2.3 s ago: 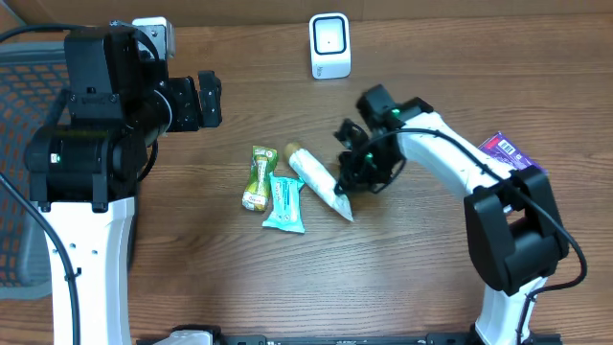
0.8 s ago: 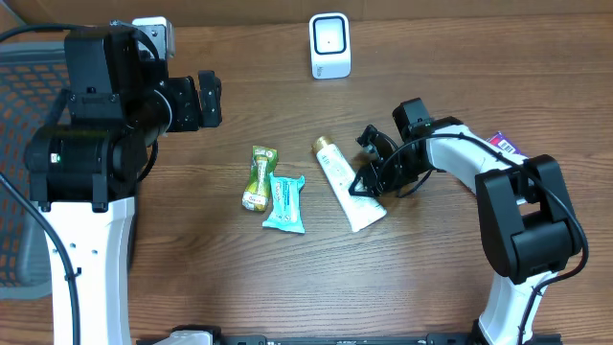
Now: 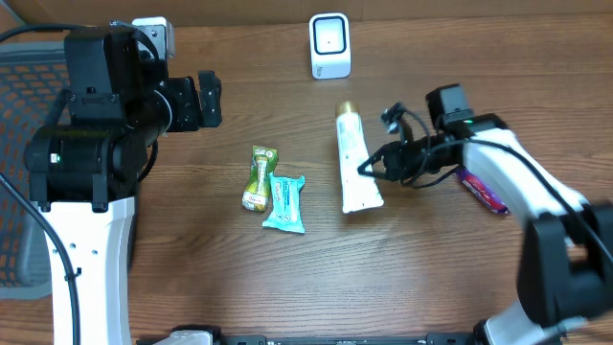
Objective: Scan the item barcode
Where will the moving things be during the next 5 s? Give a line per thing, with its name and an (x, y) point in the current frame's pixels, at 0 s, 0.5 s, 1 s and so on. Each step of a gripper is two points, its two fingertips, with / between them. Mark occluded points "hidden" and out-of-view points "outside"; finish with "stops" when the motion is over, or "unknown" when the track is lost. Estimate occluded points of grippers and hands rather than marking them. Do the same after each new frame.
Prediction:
white tube with gold cap: (356, 161) (358, 114) (360, 67) (354, 36) (345, 34) (341, 58) (362, 81) (444, 132) (494, 159) stops
purple packet: (501, 172) (502, 172) (503, 172) (504, 172) (504, 172) (504, 172) (504, 172) (498, 174) (519, 190) (526, 193) (526, 193)
right gripper: (358, 170)/(362, 173) (357, 122)/(362, 126) (357, 75)/(362, 78) (352, 46)/(358, 50) (346, 44)/(353, 48) (343, 63)/(351, 69) (358, 94)/(364, 99) (429, 135)/(437, 144) (455, 144)/(465, 152) (358, 136)/(373, 140) (270, 197)/(286, 203)

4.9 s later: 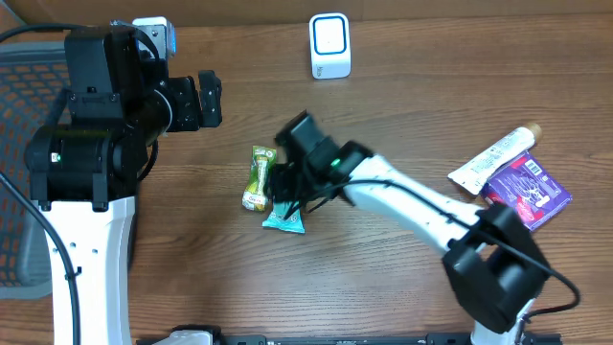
teal packet: (284, 203) (299, 208) (328, 184) (334, 179) (334, 178) (340, 166) (339, 177) (338, 181) (338, 181) (334, 183) (351, 175)
right gripper: (269, 192)/(285, 199) (271, 220)/(289, 218) (318, 194)/(328, 198) (324, 182)/(335, 188) (308, 196)/(323, 201) (308, 196)/(321, 200) (310, 204)/(323, 209) (316, 176)/(333, 178) (339, 167)/(356, 170) (348, 169)/(358, 173) (368, 161)/(374, 165)

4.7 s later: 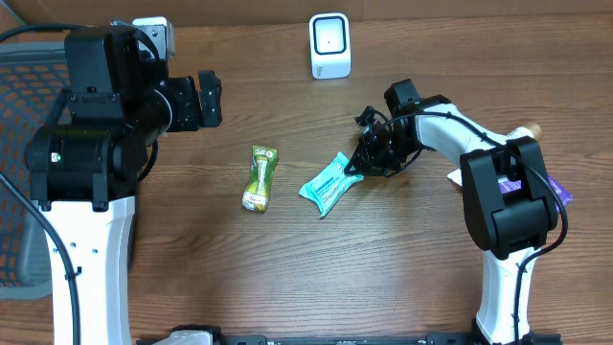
teal packet: (330, 184) (365, 174) (400, 182) (407, 182) (407, 182) (407, 182) (403, 180) (389, 180) (380, 159) (375, 134) (377, 121)
right gripper: (345, 172)/(351, 174) (376, 162)/(382, 166) (379, 182)/(387, 188) (330, 195)/(352, 203) (370, 191)/(388, 201) (409, 188)/(424, 199) (415, 182)/(428, 196) (406, 183)/(415, 193) (402, 159)/(408, 165) (401, 131)/(404, 136) (401, 118)/(402, 122)

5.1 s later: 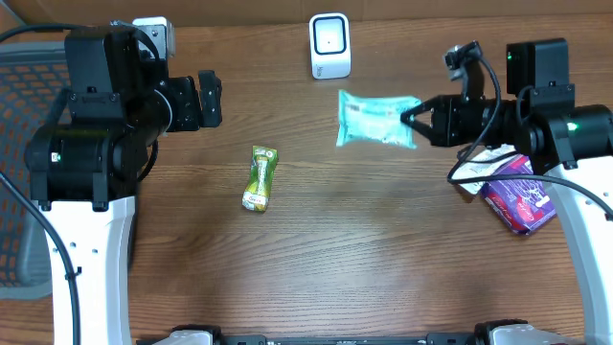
teal packet: (377, 120) (393, 72) (372, 41) (353, 18) (345, 23) hidden hidden hidden (368, 140) (373, 143) (379, 145)
right gripper: (401, 116)/(403, 121) (395, 75)/(397, 80) (375, 46)/(380, 51) (358, 24)/(365, 28) (345, 34)/(353, 39) (327, 70)/(336, 75) (316, 102)/(326, 107) (336, 120)/(347, 124) (356, 137)/(368, 142) (370, 137)/(381, 141) (384, 136)/(395, 141)

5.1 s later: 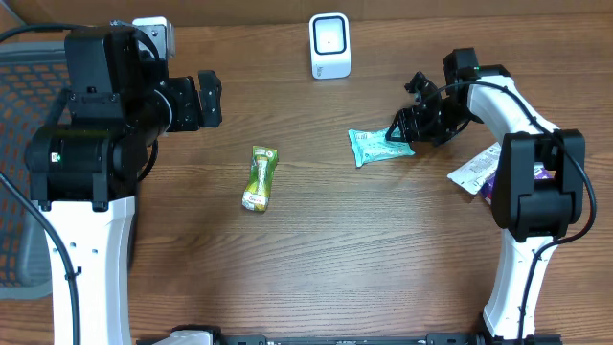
teal packet: (380, 146) (364, 149) hidden hidden (349, 11) (338, 21) (331, 40) (347, 110) (432, 129) (455, 128) (451, 126)
right gripper: (387, 136)/(397, 141) (376, 132)/(381, 136) (372, 63)/(378, 66) (365, 8)/(372, 11) (348, 11)/(354, 15) (339, 20)/(346, 24) (333, 37)/(340, 41) (356, 101)/(362, 107) (442, 131)/(452, 121) (395, 127)/(409, 124) (279, 164)/(288, 152)

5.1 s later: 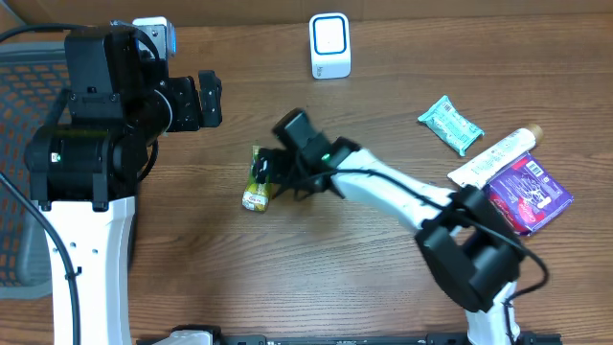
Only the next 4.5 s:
green pouch: (260, 178) (260, 178) (265, 172) (294, 171) (306, 150) (323, 101) (340, 51) (351, 15) (343, 23) (343, 38)
right gripper: (257, 174)/(264, 159) (243, 200)/(264, 205) (262, 199)/(270, 203) (298, 186)/(306, 190) (314, 172)/(319, 176) (329, 123)/(335, 127) (344, 74)/(350, 77) (354, 37)/(361, 40) (352, 41)/(359, 45) (354, 52)/(362, 56)

